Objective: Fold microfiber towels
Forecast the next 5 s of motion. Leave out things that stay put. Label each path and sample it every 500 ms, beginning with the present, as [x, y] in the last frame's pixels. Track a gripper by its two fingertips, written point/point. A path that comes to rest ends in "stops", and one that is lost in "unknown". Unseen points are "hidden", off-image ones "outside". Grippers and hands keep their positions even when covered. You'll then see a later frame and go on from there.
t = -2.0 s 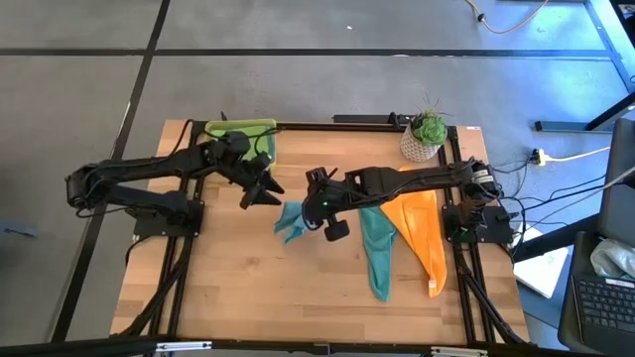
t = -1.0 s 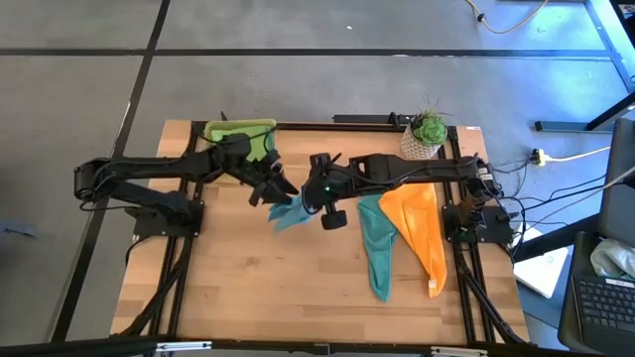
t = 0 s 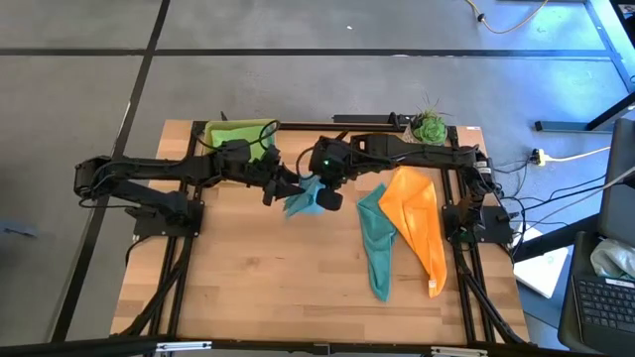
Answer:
light blue towel: [306, 195] [309, 195] [309, 192] [315, 193] [300, 179] [311, 206] [309, 200] [317, 201] [309, 208] [308, 209] [305, 214]
robot's left gripper: [305, 181]/[304, 191] [315, 184]/[316, 193] [315, 172]/[318, 181] [309, 164]/[310, 173] [284, 139]/[288, 145] [310, 151]/[312, 157] [278, 147]/[281, 156] [277, 163]/[280, 173] [271, 163]/[274, 174] [265, 165]/[267, 175] [261, 182]/[262, 193]
robot's right gripper: [319, 179]/[319, 179] [313, 175]/[313, 174] [308, 170]/[308, 170] [312, 167]/[313, 167] [307, 170]/[307, 170] [314, 201]/[314, 200] [309, 193]/[309, 193] [330, 200]/[330, 199] [308, 201]/[308, 200] [319, 166]/[319, 166] [305, 237]/[304, 234]

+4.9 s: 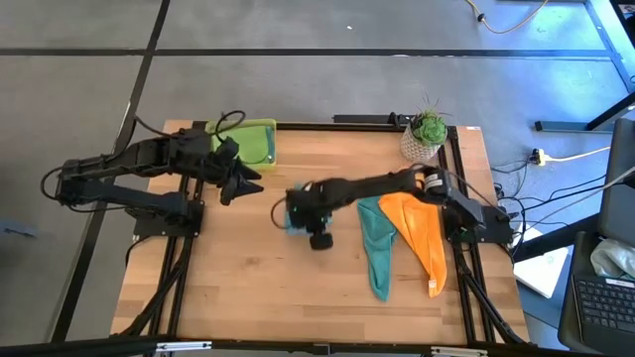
light blue towel: [307, 210] [300, 230] [300, 240] [301, 240] [302, 240] [302, 240] [302, 240] [302, 242] [303, 244] [298, 251] [295, 257]
robot's left gripper: [262, 178]/[263, 189] [257, 190]/[258, 202] [256, 199]/[258, 212] [271, 235]/[265, 249] [286, 254]/[280, 268] [288, 249]/[285, 262] [287, 248]/[284, 261] [285, 255]/[284, 260] [288, 262]/[288, 262] [285, 272]/[285, 272] [279, 287]/[277, 291]
robot's right gripper: [308, 228]/[308, 226] [299, 251]/[297, 244] [315, 253]/[313, 234] [332, 240]/[339, 224] [349, 261]/[360, 245] [362, 287]/[374, 271] [363, 288]/[374, 273] [362, 288]/[374, 272] [363, 287]/[373, 272] stops

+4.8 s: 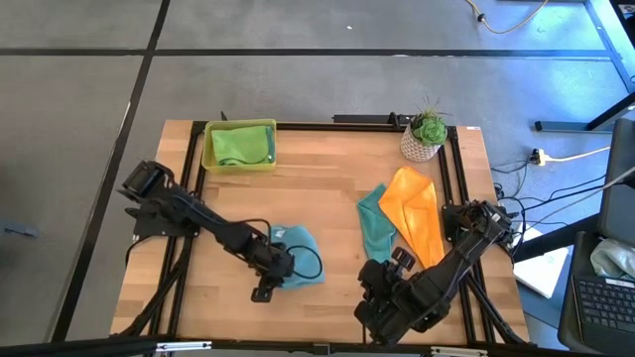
light blue towel: [296, 257] [294, 258] [294, 259] [293, 260] [293, 260] [293, 260] [293, 260] [294, 260] [281, 235] [262, 189] [248, 152]
robot's left gripper: [282, 284]/[281, 286] [279, 286]/[277, 292] [281, 271]/[281, 278] [285, 230]/[284, 236] [283, 225]/[280, 233] [285, 225]/[283, 232] [290, 235]/[288, 244] [292, 244]/[291, 252] [277, 228]/[277, 229] [260, 168]/[260, 168] [241, 138]/[241, 138]
robot's right gripper: [366, 284]/[373, 273] [368, 287]/[375, 275] [370, 286]/[377, 275] [375, 293]/[382, 281] [375, 292]/[383, 282] [374, 292]/[383, 282] [381, 300]/[389, 290] [388, 306]/[396, 295] [393, 311]/[400, 299] [388, 305]/[395, 293] [378, 281]/[385, 269]

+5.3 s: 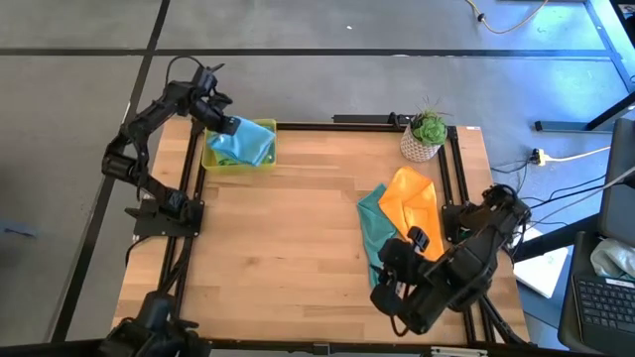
robot's left gripper: [232, 134]/[232, 134] [234, 132]/[234, 132] [228, 137]/[233, 139] [225, 118]/[230, 122] [233, 132]/[234, 140] [230, 109]/[233, 116] [218, 141]/[222, 147] [214, 127]/[219, 133] [231, 137]/[235, 143] [232, 155]/[236, 160] [237, 155]/[240, 161]
robot's right gripper: [372, 267]/[379, 255] [369, 263]/[377, 251] [369, 262]/[377, 251] [372, 264]/[379, 253] [371, 263]/[379, 252] [373, 266]/[380, 254] [374, 269]/[382, 258] [372, 264]/[380, 253] [367, 254]/[375, 243] [367, 262]/[376, 251] [368, 263]/[377, 253]

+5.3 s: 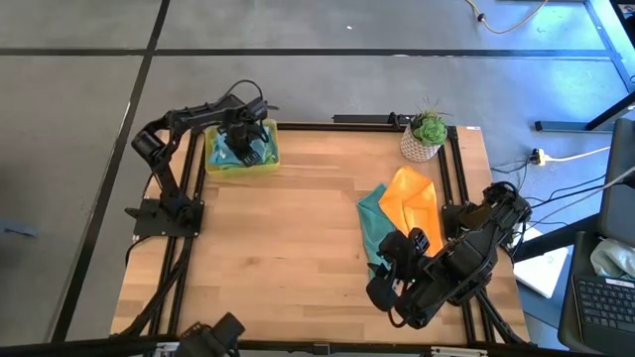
robot's left gripper: [238, 156]/[242, 161] [237, 132]/[241, 137] [219, 136]/[224, 141] [217, 136]/[222, 141] [236, 138]/[241, 143] [274, 165]/[277, 171] [240, 180]/[242, 187] [213, 173]/[217, 179] [211, 167]/[217, 171] [242, 156]/[248, 159] [256, 164]/[261, 168]
robot's right gripper: [369, 265]/[377, 255] [370, 262]/[378, 252] [369, 266]/[378, 256] [369, 258]/[378, 249] [363, 244]/[368, 237] [373, 243]/[377, 239] [381, 240]/[384, 239] [379, 224]/[382, 222] [409, 217]/[412, 215] [406, 203]/[413, 197] [401, 212]/[407, 206]

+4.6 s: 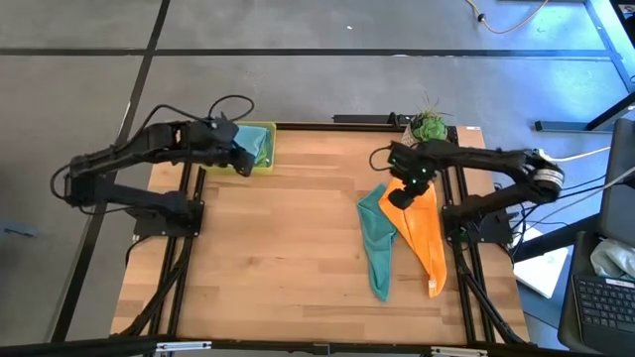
orange towel: [416, 222] [416, 222] [416, 222] [416, 222] [416, 224] [416, 225] [416, 225] [416, 225] [413, 222] [389, 211] [358, 201]
robot's left gripper: [247, 155]/[253, 158] [257, 165]/[262, 170] [258, 166]/[263, 170] [260, 165]/[264, 170] [261, 166]/[265, 170] [261, 165]/[265, 170] [261, 165]/[265, 170] [261, 166]/[265, 170] [269, 164]/[272, 170] [274, 158]/[277, 164] [273, 165]/[275, 172]
robot's right gripper: [401, 205]/[409, 198] [400, 213]/[406, 208] [409, 214]/[411, 213] [413, 213]/[415, 209] [421, 212]/[430, 204] [422, 219]/[430, 213] [421, 217]/[426, 213] [418, 212]/[422, 209] [416, 207]/[416, 206] [358, 177]/[359, 177] [294, 164]/[294, 164]

